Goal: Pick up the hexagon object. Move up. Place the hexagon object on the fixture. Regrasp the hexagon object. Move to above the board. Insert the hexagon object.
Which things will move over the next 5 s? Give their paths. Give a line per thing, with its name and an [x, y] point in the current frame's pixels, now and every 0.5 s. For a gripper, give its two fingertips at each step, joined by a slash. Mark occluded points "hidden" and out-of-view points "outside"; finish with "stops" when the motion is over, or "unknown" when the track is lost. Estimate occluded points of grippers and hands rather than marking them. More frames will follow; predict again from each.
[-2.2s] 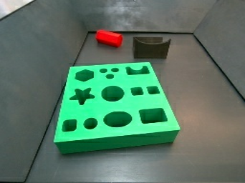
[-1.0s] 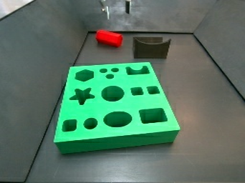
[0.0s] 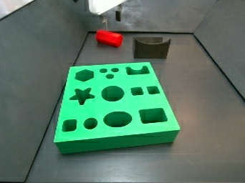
red hexagonal peg: [109, 39] [109, 39] [109, 39] [109, 39] [110, 39] [110, 33] [110, 22] [110, 11] [111, 0] hidden hidden
gripper: [118, 22]/[107, 30] [110, 33]/[100, 41] [110, 38]/[99, 46] [108, 40]/[103, 43] [107, 41]/[102, 44] [108, 35]/[103, 38] [108, 26]/[102, 29] [107, 13]/[101, 16] outside/[100, 1] outside outside

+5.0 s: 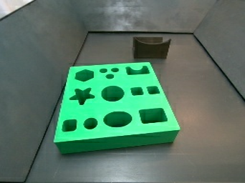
red hexagonal peg: hidden hidden [145, 1] [147, 7] [149, 18] [152, 29] [151, 37] stops
gripper: outside outside [150, 1]/[139, 2] [158, 2]/[147, 2] [157, 19]/[146, 19] [155, 38]/[146, 38] [156, 46]/[146, 46] [163, 41]/[141, 41] [166, 25]/[143, 25] [171, 10]/[146, 9] [176, 2]/outside

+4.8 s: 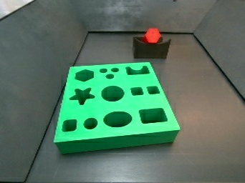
red hexagonal peg: [151, 39] [151, 39] [151, 39] [151, 39] [151, 39] [151, 39] [151, 39] [151, 38] [151, 38] [151, 38] [153, 30]
gripper: [175, 1]/outside [176, 2]/outside [174, 1]/outside outside outside outside [166, 10]/[141, 9] [163, 27]/[140, 28] [161, 40]/[140, 41] [162, 40]/[140, 41] [160, 30]/[150, 31]

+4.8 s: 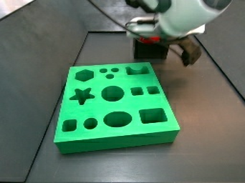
red hexagonal peg: [151, 38] [157, 18] [161, 5] hidden hidden hidden hidden hidden [115, 10] [111, 15] [103, 26]
gripper: [157, 37]/[147, 38] [164, 18]/[153, 20] outside outside outside outside outside outside outside [122, 7]/[104, 4] [113, 23]/[96, 20]

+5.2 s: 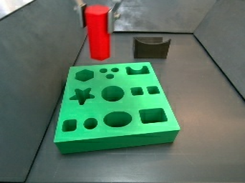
red hexagonal peg: [98, 32] [92, 37] [94, 41] [91, 44] [87, 50] [84, 54] [82, 56] [81, 58] [81, 58] [81, 58] [80, 62]
gripper: [109, 30]/[92, 27] [100, 37]/[85, 33] [102, 39]/[88, 36] [99, 43]/[85, 39] [95, 48]/[81, 44] [90, 54]/[76, 51] [88, 56]/[75, 52] stops

